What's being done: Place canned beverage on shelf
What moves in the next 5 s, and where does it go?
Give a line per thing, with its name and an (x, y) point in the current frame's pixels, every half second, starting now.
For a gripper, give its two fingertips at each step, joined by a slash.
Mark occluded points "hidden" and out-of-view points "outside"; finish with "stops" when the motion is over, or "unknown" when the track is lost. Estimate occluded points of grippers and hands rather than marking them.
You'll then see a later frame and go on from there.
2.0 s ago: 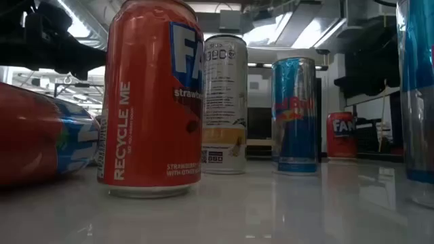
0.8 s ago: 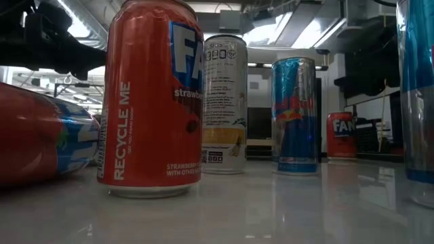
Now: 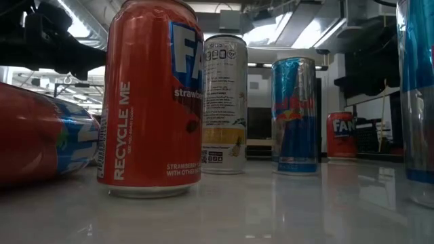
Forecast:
robot's right gripper: (344, 70)/(334, 85) (344, 70)/(334, 85) (343, 52)/(333, 77) (349, 10)/(335, 42) outside/(334, 19) outside/(329, 14) (332, 49)/(332, 53) (329, 78)/(325, 83) (340, 95)/(328, 101) (340, 105)/(327, 111) (348, 129)/(333, 129)

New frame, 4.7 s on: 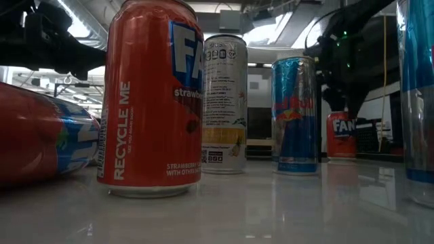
red Fanta can: (342, 136) (342, 136) (342, 136) (342, 136) (342, 134) (340, 119) (329, 81) (307, 55) (285, 57) (275, 86) (274, 108)
robot's right gripper: (351, 121)/(336, 123) (347, 129)/(334, 129) (347, 129)/(334, 129) (346, 129)/(335, 129) (346, 129)/(337, 129) (339, 112)/(331, 112) (328, 73)/(324, 73) (311, 51)/(305, 52) (289, 43)/(280, 46) (284, 82)/(275, 87) (275, 102)/(266, 104)

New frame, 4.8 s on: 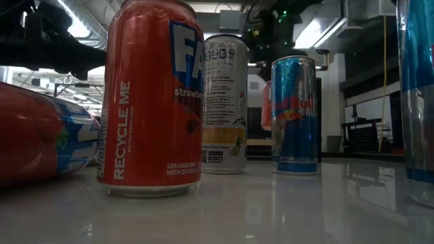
red Fanta can: (274, 106) (273, 111) (273, 115) stops
robot's right gripper: (280, 97)/(270, 100) (277, 105)/(269, 107) (276, 112)/(269, 113) (278, 114)/(270, 116) (280, 115)/(272, 116) (281, 116)/(273, 116) (282, 105)/(274, 107) (275, 80)/(269, 82) (272, 81)/(265, 87) (276, 101)/(269, 103) (274, 103)/(268, 104)

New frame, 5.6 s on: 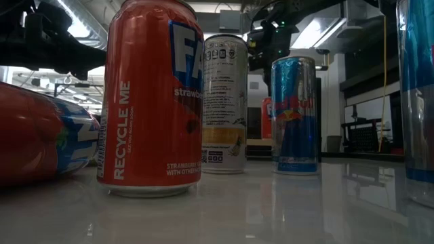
robot's left gripper: (115, 59)/(115, 59) (115, 59)/(115, 59) (115, 59)/(115, 59) (115, 59)/(115, 59) (115, 59)/(115, 59) (115, 59)/(115, 59) (115, 59)/(115, 59) (115, 33)/(115, 33) (109, 10)/(107, 5) (117, 0)/outside outside
robot's right gripper: (272, 102)/(270, 104) (269, 102)/(273, 104) (267, 102)/(275, 105) (267, 102)/(275, 105) (267, 102)/(275, 105) (265, 103)/(276, 106) (264, 102)/(276, 106) (258, 82)/(270, 88) (266, 48)/(276, 56) (277, 33)/(285, 41) (290, 38)/(298, 46)

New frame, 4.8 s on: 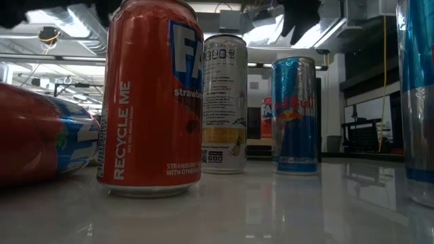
robot's left gripper: outside outside (224, 10)/outside (221, 32)/(214, 11) (223, 41)/(219, 25) (222, 38)/(217, 19) (223, 38)/(214, 12) (216, 45)/(203, 19) (219, 65)/(213, 40) (234, 68)/(233, 42) (234, 67)/(236, 46)
robot's right gripper: (283, 37)/(292, 45) (301, 34)/(307, 42) (303, 45)/(309, 54) (286, 33)/(290, 50) stops

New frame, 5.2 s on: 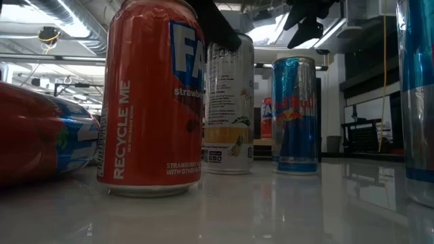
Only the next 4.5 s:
white Celsius can: (229, 104) (231, 104) (232, 108) (222, 109) (213, 111) (205, 113) (205, 113) (210, 113) stops
robot's left gripper: (234, 67)/(235, 49) (236, 68)/(236, 53) (240, 70)/(233, 58) (239, 68)/(227, 57) (233, 67)/(215, 59) (216, 79)/(195, 71) (216, 81)/(196, 73) (220, 88)/(194, 80) (223, 91)/(197, 88) (223, 87)/(199, 80)

